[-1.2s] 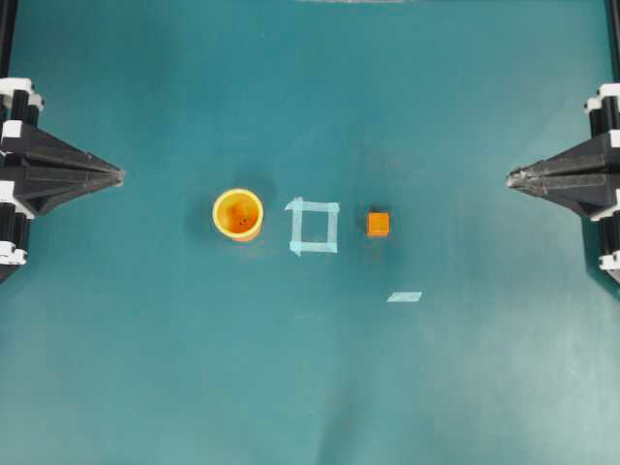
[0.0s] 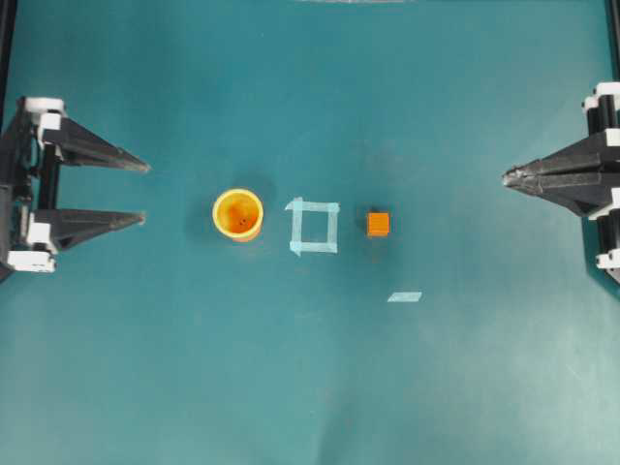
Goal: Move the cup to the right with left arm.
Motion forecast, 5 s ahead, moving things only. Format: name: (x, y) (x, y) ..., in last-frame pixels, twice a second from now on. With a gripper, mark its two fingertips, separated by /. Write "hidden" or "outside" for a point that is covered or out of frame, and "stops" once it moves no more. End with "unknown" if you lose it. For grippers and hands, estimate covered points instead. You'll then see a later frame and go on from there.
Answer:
orange plastic cup: (238, 215) (238, 215) (238, 215) (241, 215) (247, 217) (252, 218) (263, 215) (276, 210) (321, 208) (373, 205) (427, 203)
robot's left gripper: (163, 162)/(156, 223) (203, 173)/(201, 236) (226, 189)/(226, 248) (249, 200)/(249, 256) (270, 203)/(270, 260) (284, 204)/(284, 257) (289, 200)/(289, 250) (305, 196)/(305, 249) (352, 197)/(352, 250) (406, 197)/(407, 251) (466, 196)/(469, 251)

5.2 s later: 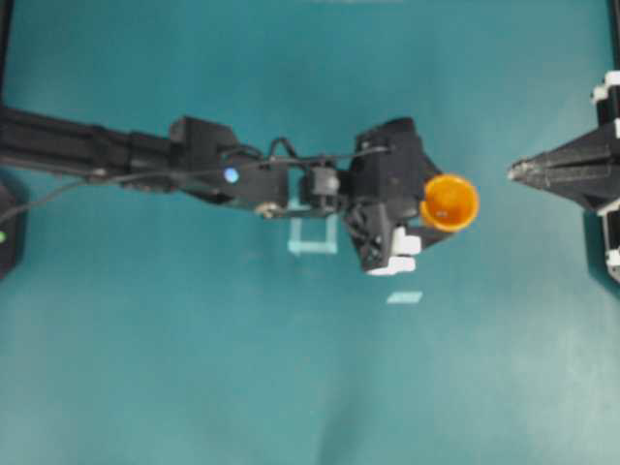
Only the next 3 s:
orange plastic cup: (449, 202) (483, 204) (506, 207) stops
robot's left gripper: (485, 197)/(488, 252) (520, 197)/(524, 252) (544, 205)/(548, 260) stops

